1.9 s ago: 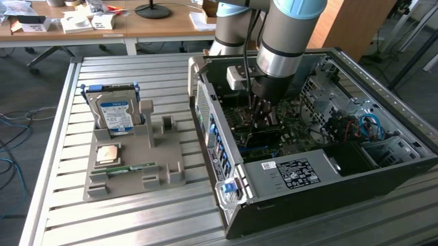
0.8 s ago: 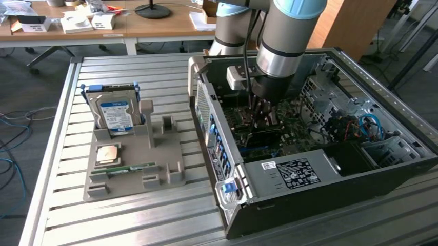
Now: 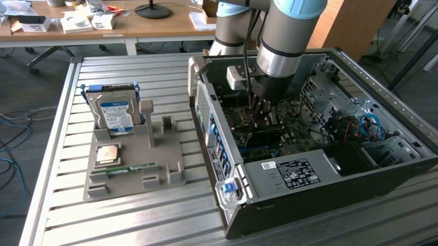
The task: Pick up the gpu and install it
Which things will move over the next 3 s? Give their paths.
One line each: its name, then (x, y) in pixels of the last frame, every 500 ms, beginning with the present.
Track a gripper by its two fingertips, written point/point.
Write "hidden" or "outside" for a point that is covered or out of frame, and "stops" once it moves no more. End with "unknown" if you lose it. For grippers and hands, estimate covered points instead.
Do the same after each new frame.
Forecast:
gripper: (255, 130)/(255, 130) (255, 128)/(255, 128) (256, 126)/(256, 126) (256, 124)/(257, 124) (257, 121)/(257, 122) (258, 119)/(258, 120) (258, 118)/(258, 118)

